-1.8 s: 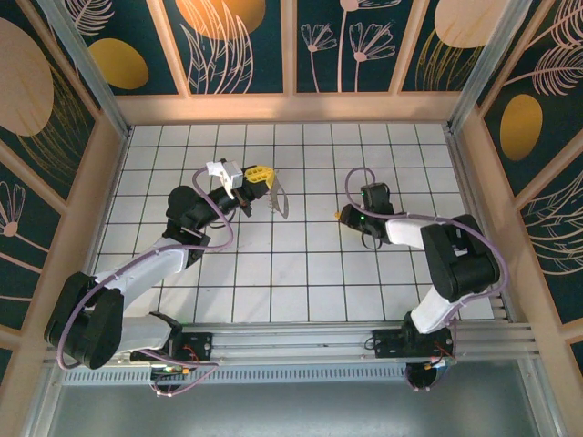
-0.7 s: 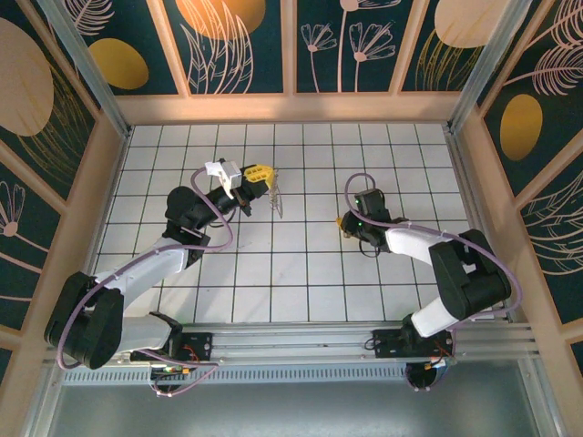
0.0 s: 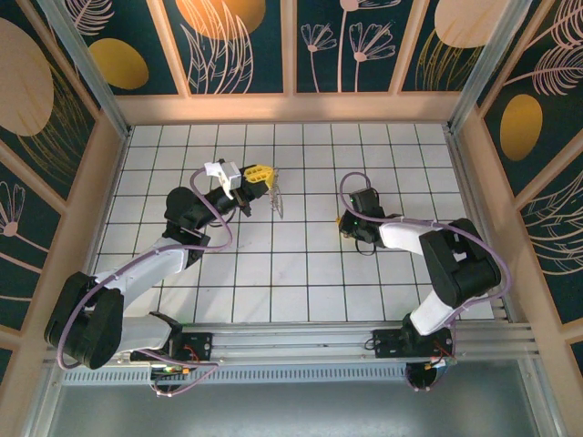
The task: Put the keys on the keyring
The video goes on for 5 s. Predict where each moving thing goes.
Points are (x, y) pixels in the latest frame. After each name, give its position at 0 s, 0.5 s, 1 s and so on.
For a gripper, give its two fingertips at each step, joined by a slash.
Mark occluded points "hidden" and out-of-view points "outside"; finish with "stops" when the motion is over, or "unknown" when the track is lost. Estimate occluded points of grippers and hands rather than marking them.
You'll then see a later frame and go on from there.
robot's right gripper: (345, 223)/(350, 225) (347, 224)/(347, 224) (346, 214)/(346, 214) (342, 212)/(342, 212) (341, 221)/(341, 221) (339, 220)/(344, 221) (341, 223)/(346, 224) (341, 223)/(346, 224) (342, 223)/(346, 224) (344, 224)/(344, 224) (343, 207)/(343, 207)

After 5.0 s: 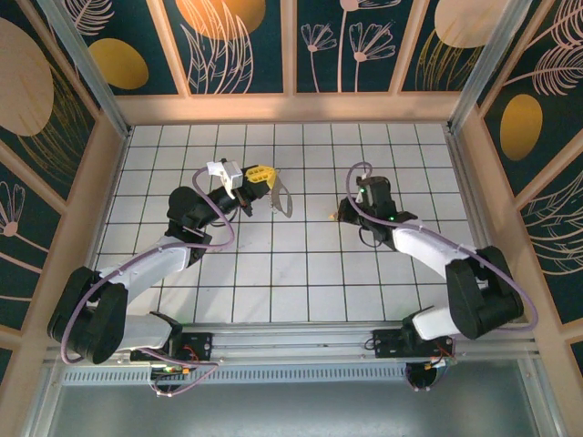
keyring with metal holder plate: (281, 196) (281, 198) (288, 203) (295, 206) (302, 208) (305, 208) stops
key with yellow tag: (334, 217) (332, 195) (330, 196) (326, 197) (320, 197) (315, 196) (311, 194) (309, 194) (308, 194) (312, 192) (315, 190)
robot's left gripper: (275, 171)/(275, 171) (276, 173)/(276, 173) (283, 180)/(283, 180) (294, 185)/(294, 185) (299, 187)/(299, 187) (303, 187)/(303, 187) stops
robot's right gripper: (343, 206)/(343, 206) (337, 185)/(337, 185) (335, 184)/(335, 184) (333, 184)/(333, 184) (323, 189)/(323, 189) (317, 186)/(317, 186) (314, 182)/(314, 182) (310, 182)/(311, 182) (311, 179)/(311, 179) (317, 175)/(317, 175) (318, 177)/(318, 177)

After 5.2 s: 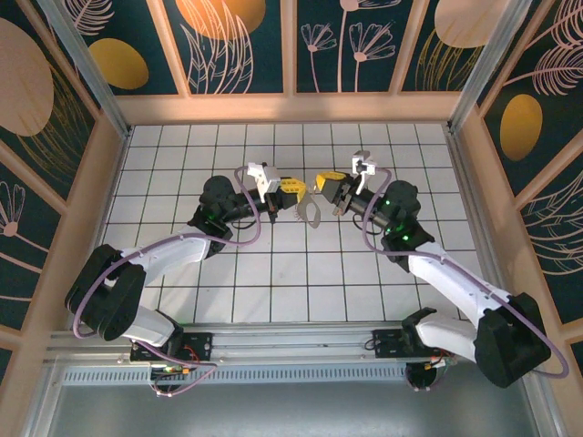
robot's left gripper: (306, 187)/(306, 187) (306, 187)/(306, 187) (305, 186)/(305, 186) (305, 186)/(305, 186) (306, 186)/(306, 186) (306, 187)/(306, 187) (308, 185)/(308, 185) (308, 178)/(308, 178) (307, 175)/(307, 175) stops
robot's right gripper: (319, 176)/(319, 176) (314, 180)/(314, 180) (312, 180)/(312, 179) (315, 178)/(315, 178) (314, 184)/(314, 184) (324, 183)/(325, 182) (333, 179)/(343, 174) (335, 173)/(343, 166) (328, 177)/(333, 169) (319, 177)/(323, 169) (314, 174)/(316, 168)

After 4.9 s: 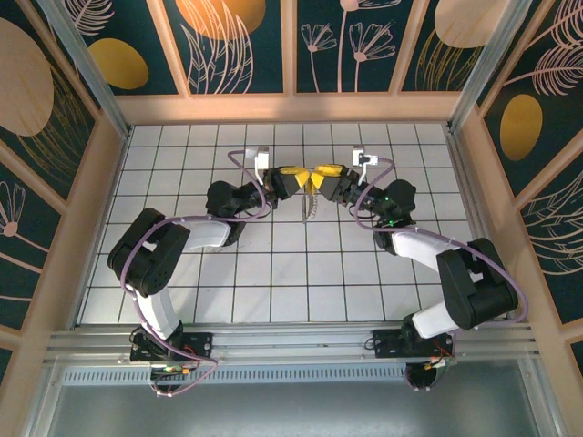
keyring with metal holder plate: (309, 200) (312, 194) (315, 187) (312, 185) (309, 184) stops
key with yellow tag: (310, 187) (313, 182) (316, 178) (315, 176) (312, 176) (309, 176) (309, 175) (309, 174) (310, 174) (311, 172) (310, 168)
robot's left gripper: (308, 173)/(308, 173) (307, 172)/(307, 172) (305, 165)/(307, 170) (292, 144)/(298, 151) (301, 152)/(304, 158) (304, 154)/(306, 158) (305, 157)/(306, 160) (306, 157)/(306, 158) (307, 158)/(307, 158) (308, 162)/(308, 162) (304, 154)/(304, 154)
robot's right gripper: (314, 174)/(317, 169) (312, 171)/(312, 171) (320, 165)/(320, 165) (322, 152)/(322, 152) (315, 158)/(315, 158) (311, 159)/(311, 159) (311, 158)/(311, 158) (311, 158)/(311, 158) (310, 158)/(310, 158) (329, 154)/(332, 154) (321, 170)/(329, 169)

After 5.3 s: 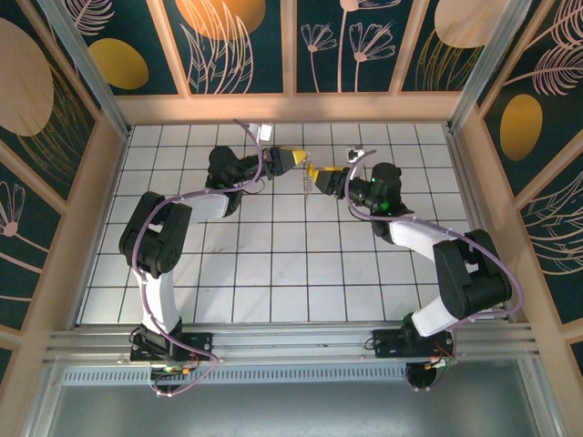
robot's right gripper: (314, 172)/(323, 170) (310, 171)/(319, 168) (313, 177)/(323, 173) (309, 169)/(320, 165) (312, 167)/(312, 167) (306, 172)/(306, 172) (301, 173)/(305, 171) (324, 180)/(332, 176) (333, 145)/(338, 145) (319, 141)/(321, 142) (312, 145)/(314, 146)

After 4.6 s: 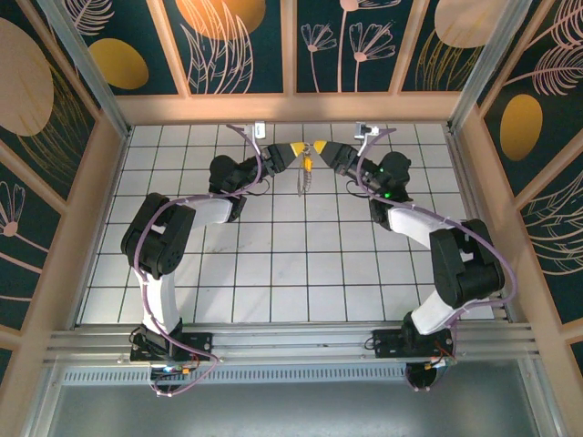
robot's right gripper: (317, 143)/(319, 143) (311, 146)/(312, 146) (309, 147)/(310, 147) (309, 146)/(309, 146) (314, 147)/(314, 147) (316, 146)/(316, 146) (315, 152)/(315, 152) (312, 153)/(312, 153) stops

